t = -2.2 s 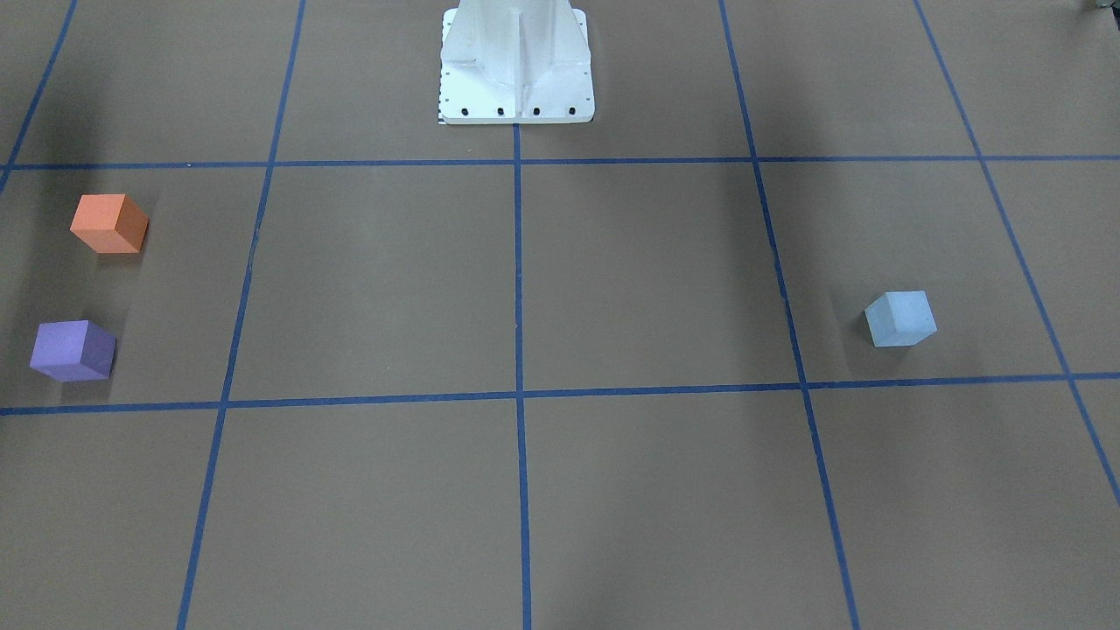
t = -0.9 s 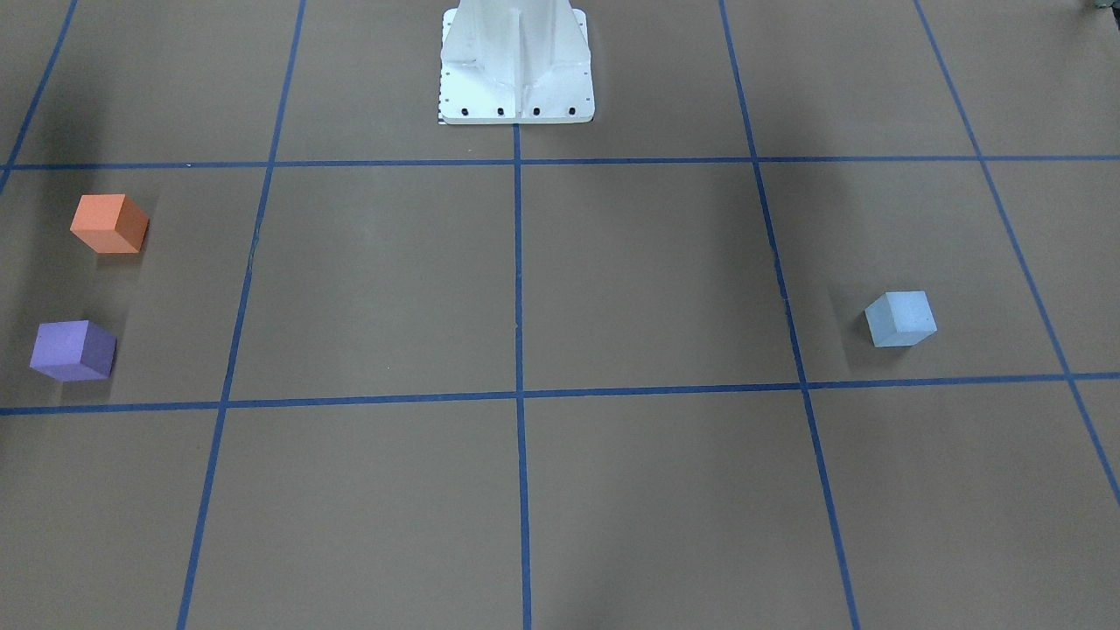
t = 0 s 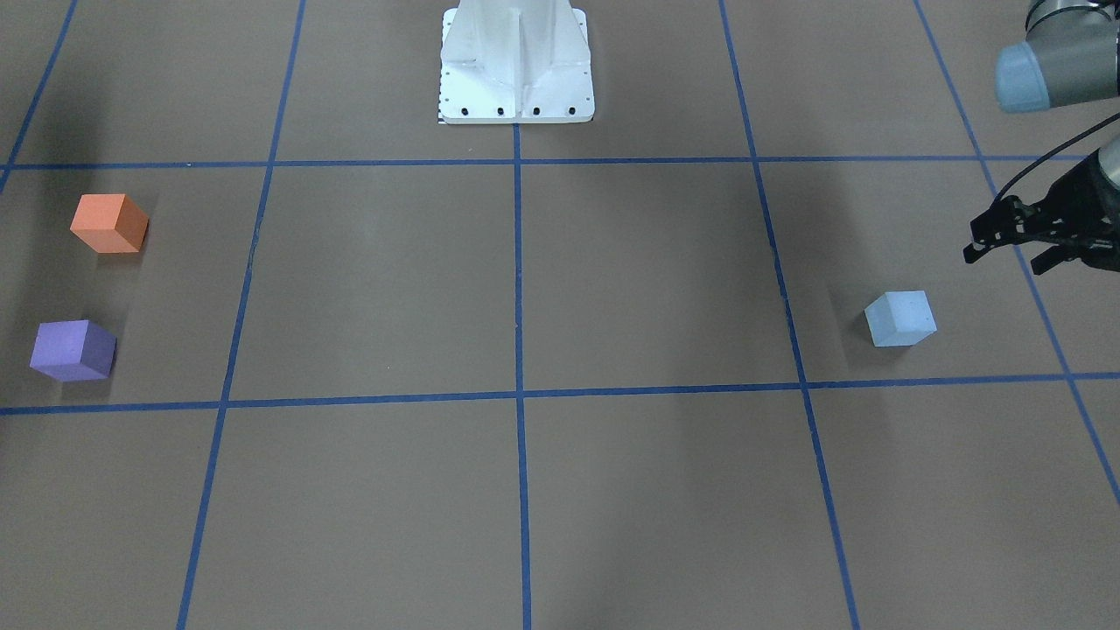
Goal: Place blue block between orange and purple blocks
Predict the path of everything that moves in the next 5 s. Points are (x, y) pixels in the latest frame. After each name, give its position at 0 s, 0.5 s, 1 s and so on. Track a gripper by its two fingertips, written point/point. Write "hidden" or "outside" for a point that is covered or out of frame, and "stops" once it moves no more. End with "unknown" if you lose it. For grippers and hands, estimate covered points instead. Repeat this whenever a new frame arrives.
light blue block: (899, 319) (899, 319) (899, 319) (899, 319) (899, 319) (896, 322) (885, 321) (862, 324) (800, 321) (681, 305) (563, 289)
robot's left gripper: (1027, 279)/(963, 268) (969, 308)/(907, 302) (951, 318)/(892, 314) (931, 318)/(874, 316) (925, 318)/(868, 316) (922, 317)/(865, 314) (897, 320)/(842, 310) (878, 322)/(839, 313) (826, 329)/(788, 324) (658, 302)/(621, 300) (547, 283)/(510, 280)

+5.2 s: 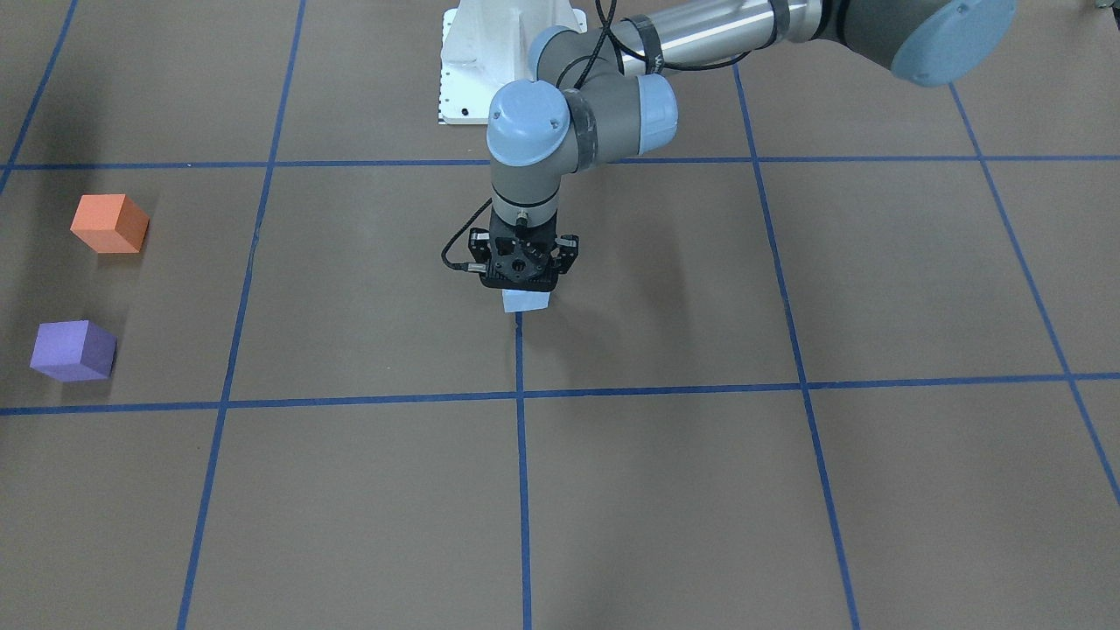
light blue block: (525, 283) (520, 288) (520, 289) (520, 289) (520, 289) (520, 289) (520, 289) (520, 289) (520, 289) (498, 286) (460, 281)
robot's left gripper: (539, 282)/(502, 279) (546, 285)/(493, 280) (574, 269)/(507, 263) (763, 252)/(690, 240) (1030, 255)/(950, 232) outside outside outside stops
robot's right gripper: outside outside outside outside (139, 233)/(75, 252) (331, 238)/(264, 250) (492, 232)/(424, 237) (547, 254)/(483, 257) (549, 269)/(488, 272) (546, 280)/(496, 282) (532, 283)/(495, 286)

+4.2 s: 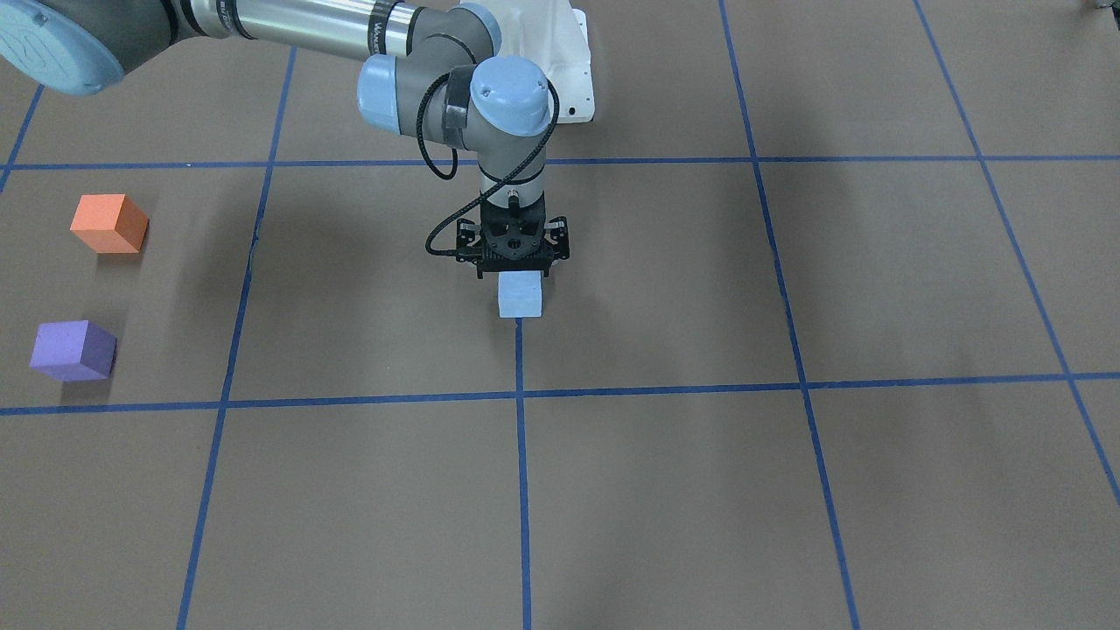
light blue block: (520, 289) (482, 284) (445, 278) (373, 273) (217, 269) (116, 269) (105, 278) (93, 286) stops
robot's right gripper: (547, 274)/(488, 276) (542, 281)/(505, 283) (504, 278)/(466, 280) (365, 254)/(321, 257) (224, 250)/(180, 253) (138, 259)/(99, 262) (114, 270)/(77, 272) (118, 269)/(64, 271) (109, 257)/(45, 262) outside outside

